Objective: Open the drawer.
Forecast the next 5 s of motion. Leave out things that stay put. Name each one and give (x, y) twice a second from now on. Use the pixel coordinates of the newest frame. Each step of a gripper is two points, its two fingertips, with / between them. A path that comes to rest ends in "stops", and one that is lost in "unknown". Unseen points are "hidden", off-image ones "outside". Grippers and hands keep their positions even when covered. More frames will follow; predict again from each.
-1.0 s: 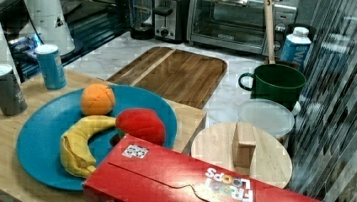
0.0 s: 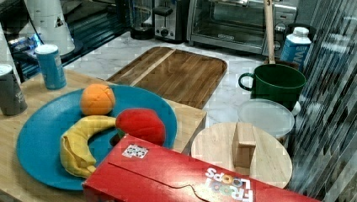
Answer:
robot gripper: outside outside outside (142, 78)/(163, 70) (147, 83)/(166, 75) (130, 85)/(151, 78) (130, 93)/(151, 86) (133, 102)/(154, 96) (135, 107)/(157, 102) (135, 106)/(161, 103) (147, 94)/(171, 92)

